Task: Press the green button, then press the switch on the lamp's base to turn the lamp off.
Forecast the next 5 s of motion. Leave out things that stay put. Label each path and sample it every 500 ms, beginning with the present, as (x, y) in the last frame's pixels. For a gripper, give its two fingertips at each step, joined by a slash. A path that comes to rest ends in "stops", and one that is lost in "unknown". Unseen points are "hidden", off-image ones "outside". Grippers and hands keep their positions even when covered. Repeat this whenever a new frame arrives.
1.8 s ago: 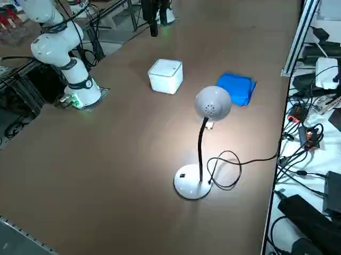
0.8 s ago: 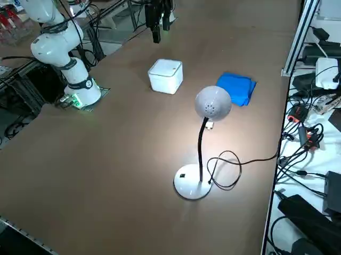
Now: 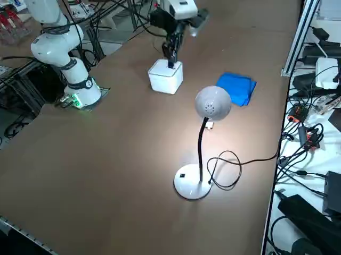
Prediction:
gripper: (173, 68)/(175, 64) (199, 95)/(199, 95) (208, 107)/(208, 107) (213, 108)/(213, 108) (213, 111)/(214, 111) (214, 114)/(214, 113) (214, 113)/(214, 113) (214, 114)/(214, 114) (214, 115)/(214, 115) (214, 115)/(214, 115) (218, 105)/(218, 105)

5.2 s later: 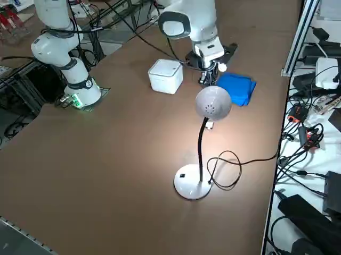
gripper: (212, 95)/(213, 94) (178, 90)/(178, 90) (155, 115)/(155, 115) (150, 146)/(151, 146) (170, 168)/(170, 168) (182, 176)/(182, 176) (184, 174)/(185, 173) (183, 174)/(184, 174) (184, 175)/(184, 175) (183, 174)/(183, 174) (174, 162)/(174, 161)

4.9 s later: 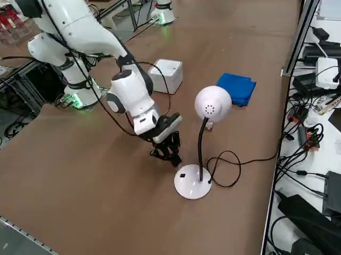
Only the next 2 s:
gripper: (178, 166)/(178, 165) (156, 139)/(158, 137) (138, 98)/(150, 89) (142, 49)/(157, 34) (158, 29)/(168, 20)

